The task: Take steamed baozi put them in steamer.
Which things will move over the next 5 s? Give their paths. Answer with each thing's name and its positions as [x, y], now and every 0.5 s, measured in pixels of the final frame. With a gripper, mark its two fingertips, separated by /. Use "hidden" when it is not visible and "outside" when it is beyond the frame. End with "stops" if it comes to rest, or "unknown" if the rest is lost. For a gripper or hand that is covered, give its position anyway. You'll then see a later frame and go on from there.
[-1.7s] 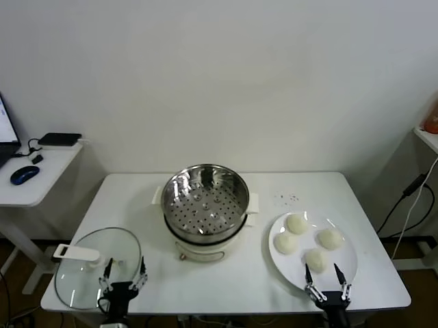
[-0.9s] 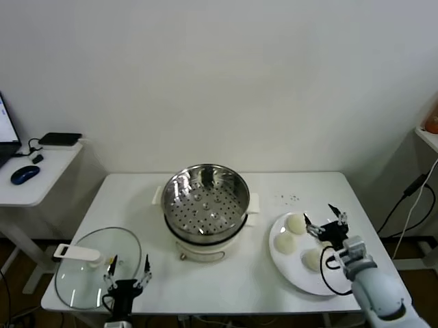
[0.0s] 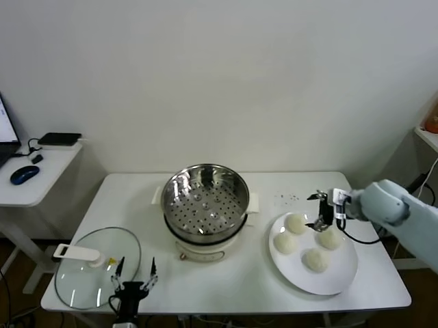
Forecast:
white baozi: [297, 223] [297, 223] [297, 223] [296, 221] [295, 214] [294, 208] [256, 185] [223, 168] [212, 181] [210, 190] [210, 191]
robot's left gripper: [123, 252]/[152, 252] [120, 253]/[150, 253] [117, 256]/[147, 256] [118, 257]/[147, 258] [118, 256]/[148, 257] [116, 257]/[145, 258] [117, 256]/[146, 257] [117, 257]/[146, 257] [116, 256]/[146, 257] [117, 255]/[146, 256] [114, 256]/[144, 257]
robot's right gripper: [303, 201]/[303, 226] [303, 199]/[311, 222] [304, 204]/[312, 226] [298, 210]/[304, 231] [295, 213]/[299, 229] [289, 189]/[295, 206] [247, 152]/[259, 168] [212, 163]/[230, 172] [204, 177]/[223, 182] [196, 178]/[220, 184] [222, 156]/[244, 169]

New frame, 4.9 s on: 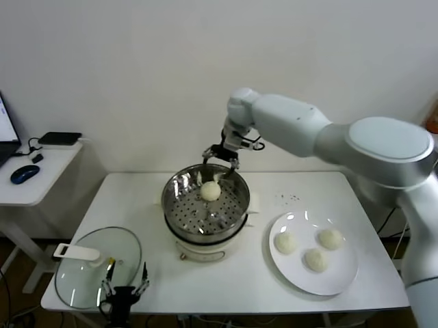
white baozi: [285, 243] [285, 243] [285, 243] [285, 243] [285, 243] [285, 243] [284, 233] [276, 213] [239, 186] [201, 187] [193, 198]
robot's right gripper: [212, 161]/[235, 171] [265, 170]/[276, 192] [292, 213]/[299, 238] [298, 229]/[303, 254] [286, 228]/[288, 252] [288, 230]/[290, 251] [288, 230]/[289, 247] [282, 199]/[285, 217] [236, 171]/[237, 189] [203, 179]/[205, 196] [194, 189]/[195, 206]

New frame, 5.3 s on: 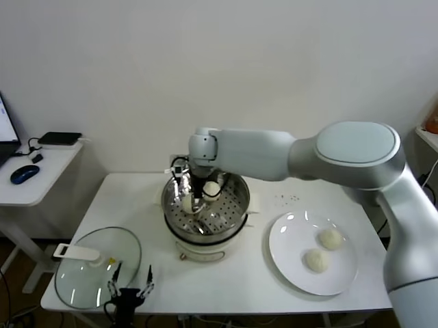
white baozi: [316, 260] [316, 260] [316, 260] [316, 260] [316, 260] [316, 260] [316, 260] [290, 233] [264, 206] [235, 189] [213, 214]
robot's right gripper: [193, 189]/[195, 211] [208, 177]/[211, 200] [275, 191]/[284, 214] [307, 223]/[317, 248] [312, 241]/[321, 265] [315, 245]/[325, 270] [317, 247]/[325, 266] [315, 238]/[322, 256] [288, 192]/[301, 209] [228, 179]/[247, 190] [204, 205]/[224, 213]

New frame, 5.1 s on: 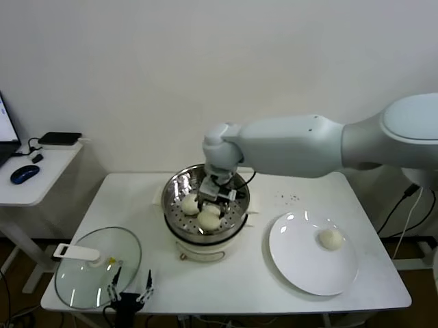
white baozi: [331, 238] [331, 238] [331, 238] [331, 238] [331, 238] [331, 238] [332, 238] [326, 228] [284, 199] [248, 180] [231, 196]
robot's right gripper: [202, 209]/[221, 217] [194, 215]/[219, 225] [226, 187]/[251, 202] [301, 186]/[320, 207] [331, 213]/[344, 236] [331, 223]/[341, 246] [332, 229]/[340, 247] [328, 220]/[335, 236] [296, 176]/[301, 193] [252, 166]/[255, 184] [237, 184]/[238, 201]

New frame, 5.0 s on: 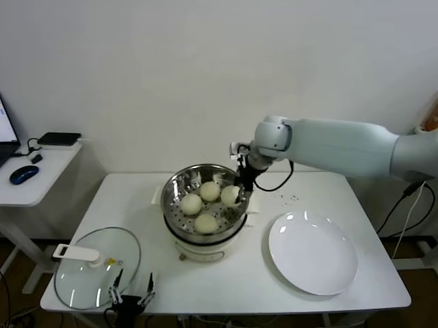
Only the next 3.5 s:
white baozi: [231, 196] [229, 203] stops
robot's right gripper: [237, 184]/[238, 201] [232, 191]/[232, 212] [239, 167]/[237, 190] [243, 147]/[232, 169] [266, 165]/[247, 182] [287, 206]/[263, 217] [301, 255]/[276, 262] [307, 268]/[280, 272]

